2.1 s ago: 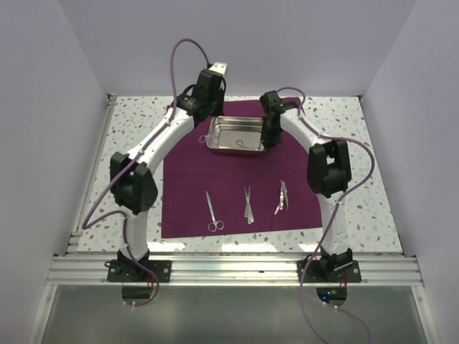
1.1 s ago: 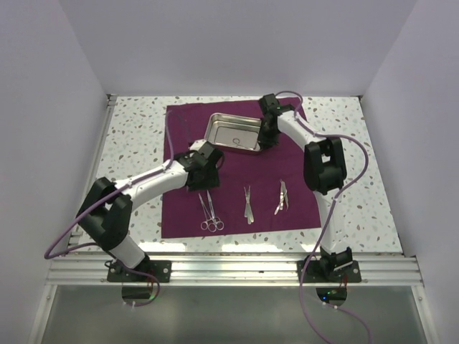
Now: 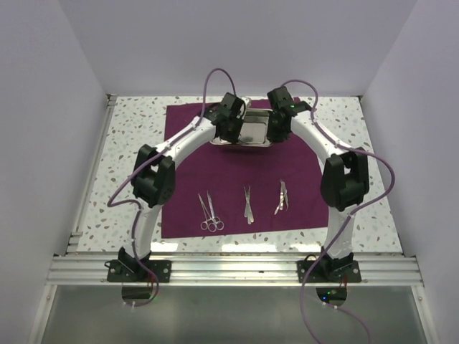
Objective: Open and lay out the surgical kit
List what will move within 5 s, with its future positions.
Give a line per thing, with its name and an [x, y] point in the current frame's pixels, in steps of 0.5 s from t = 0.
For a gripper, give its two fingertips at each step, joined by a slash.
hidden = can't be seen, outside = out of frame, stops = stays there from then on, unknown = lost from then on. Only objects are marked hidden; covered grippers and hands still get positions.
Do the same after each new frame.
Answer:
stainless steel tray: [242, 128] [236, 129] [232, 137] [229, 145] [226, 145] [225, 143] [223, 142] stops
small steel ring-handled forceps: [243, 140] [234, 141] [230, 148] [222, 143] [216, 140] [215, 139] [213, 138] [212, 137] [213, 140] [214, 145] [215, 147]
robot's left gripper: [233, 140]/[236, 141] [238, 143]/[238, 143] [229, 144]/[229, 144] [218, 140]/[218, 140] [222, 126]/[232, 130] [219, 136]/[229, 140] [215, 134]/[223, 138] [210, 130]/[218, 134] [223, 135]/[229, 140] [222, 137]/[225, 138] [223, 138]/[223, 138]
robot's right gripper: [272, 141]/[272, 141] [265, 142]/[266, 142] [262, 149]/[263, 149] [259, 158]/[260, 158] [254, 156]/[254, 156] [253, 155]/[253, 155] [252, 154]/[252, 154] stops

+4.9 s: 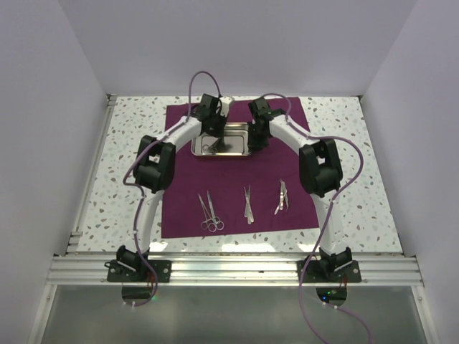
stainless steel tray: [222, 140] [219, 138] [217, 135] [216, 135] [215, 134] [214, 134] [216, 132] [222, 126] [226, 127] [230, 131] [232, 132]
small steel ring-handled forceps: [214, 147] [219, 147] [217, 144] [217, 144] [218, 145] [219, 145] [216, 134] [206, 155] [209, 187] [211, 208] [214, 213]
robot's left gripper: [223, 138]/[223, 138] [228, 140]/[228, 140] [224, 132]/[225, 132] [218, 137]/[226, 139] [223, 143]/[229, 146] [214, 142]/[214, 142] [219, 128]/[219, 128] [207, 136]/[207, 136] [210, 190]/[210, 190] [211, 205]/[217, 204] [210, 178]/[234, 174]
robot's right gripper: [250, 152]/[250, 152] [247, 151]/[248, 151] [245, 149]/[245, 149] [244, 148]/[244, 148] [243, 148]/[244, 148] [243, 147]/[244, 147] [243, 145]/[244, 145] [249, 135]/[250, 135] [250, 140]/[271, 141] [255, 148]/[277, 150] [252, 134]/[273, 137]

